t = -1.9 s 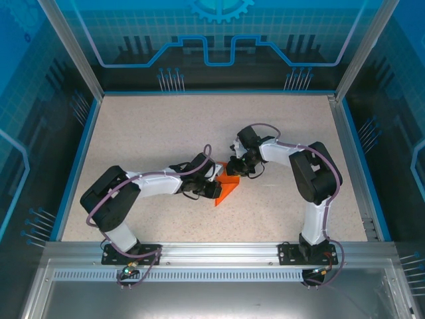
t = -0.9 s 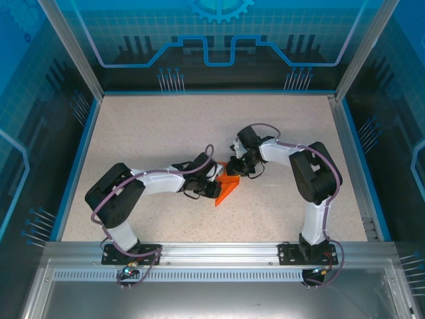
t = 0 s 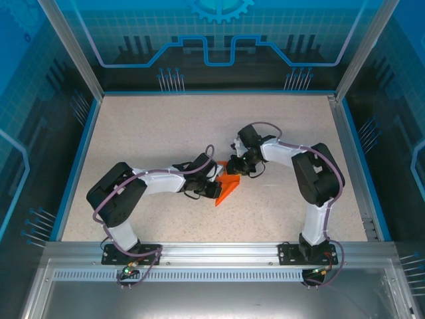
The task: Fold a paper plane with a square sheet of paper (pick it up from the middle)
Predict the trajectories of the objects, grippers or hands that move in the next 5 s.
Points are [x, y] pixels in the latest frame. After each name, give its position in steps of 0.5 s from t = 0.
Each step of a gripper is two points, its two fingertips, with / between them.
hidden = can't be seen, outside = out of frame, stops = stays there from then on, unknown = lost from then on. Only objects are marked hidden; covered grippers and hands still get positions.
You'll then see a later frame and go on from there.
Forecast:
robot's left gripper: [218, 193]/[218, 193] [218, 193]/[219, 193] [218, 193]/[218, 193] [217, 193]/[218, 193] [217, 193]/[217, 193] [217, 193]/[217, 193] [212, 192]/[217, 193] [217, 189]/[219, 189] [222, 197]/[224, 197] [223, 196]/[225, 196] [225, 192]/[227, 192]
robot's right gripper: [228, 174]/[232, 174] [231, 179]/[232, 179] [228, 183]/[229, 183] [227, 184]/[229, 184] [226, 182]/[228, 182] [225, 187]/[227, 187] stops

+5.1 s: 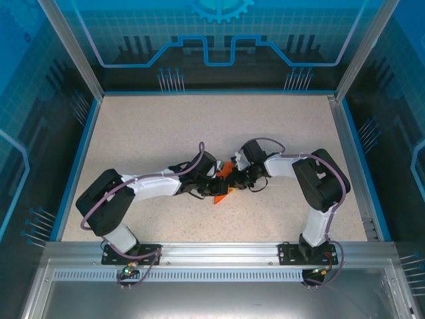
robot's left gripper: [225, 192]/[227, 192] [224, 196]/[226, 196] [223, 198]/[225, 198] [220, 201]/[221, 201] [213, 206]/[215, 206] [217, 196]/[219, 196] [218, 199]/[219, 199] stops

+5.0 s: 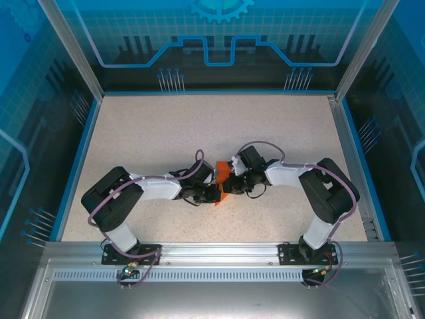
robot's left gripper: [218, 199]/[219, 199] [218, 199]/[218, 199] [218, 199]/[218, 199] [218, 199]/[218, 199] [217, 199]/[218, 199] [223, 190]/[225, 190] [222, 200]/[224, 199] [216, 206]/[218, 206] [217, 193]/[219, 192] [219, 187]/[221, 187] [216, 189]/[217, 189]
robot's right gripper: [223, 191]/[224, 192] [225, 190]/[226, 190] [234, 180]/[236, 180] [234, 172]/[236, 173] [226, 186]/[226, 186] [226, 186]/[226, 186] [226, 186]/[227, 186] [226, 186]/[227, 186] [226, 181]/[229, 182] [236, 174]/[243, 177] [234, 179]/[241, 182]

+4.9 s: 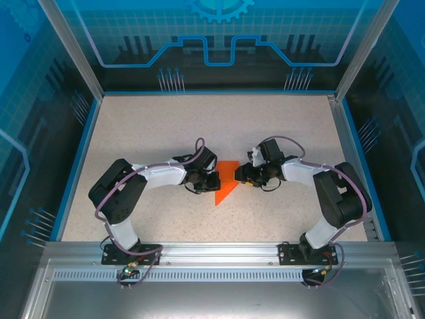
robot's left gripper: [216, 189]/[218, 188] [216, 190]/[217, 189] [215, 190]/[218, 189] [213, 187]/[221, 187] [215, 195]/[225, 198] [219, 195]/[229, 198] [218, 194]/[224, 197] [218, 194]/[222, 196] [216, 192]/[222, 195] [217, 193]/[219, 193] [218, 193]/[218, 193]
robot's right gripper: [235, 179]/[242, 182] [231, 182]/[237, 185] [228, 181]/[232, 183] [228, 181]/[231, 182] [228, 180]/[230, 180] [228, 179]/[231, 180] [228, 178]/[230, 179] stops

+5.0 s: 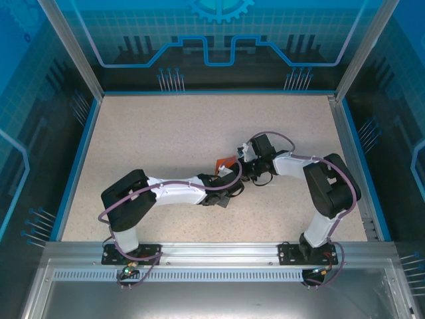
robot's right gripper: [228, 176]/[229, 177] [228, 175]/[228, 176] [227, 175]/[228, 175] [227, 175]/[230, 177] [228, 168]/[234, 170] [219, 177]/[221, 177] [216, 175]/[218, 175] [214, 174]/[217, 174] [215, 172]/[217, 173] [215, 174]/[218, 174] [219, 173]/[222, 174]

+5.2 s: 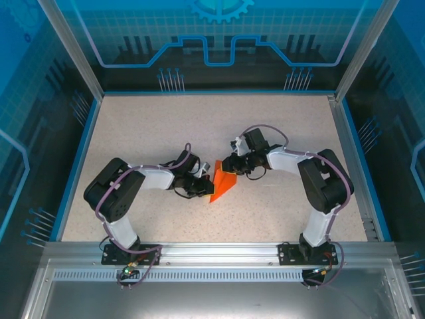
robot's left gripper: [214, 193]/[214, 193] [214, 194]/[214, 194] [213, 194]/[215, 194] [212, 197]/[212, 197] [209, 197]/[212, 197] [210, 198]/[210, 198] [210, 199]/[210, 199] [211, 189]/[212, 189] [219, 191]/[220, 191] [217, 197]/[218, 197] [217, 202]/[218, 202]
robot's right gripper: [221, 170]/[224, 171] [214, 176]/[217, 177] stops

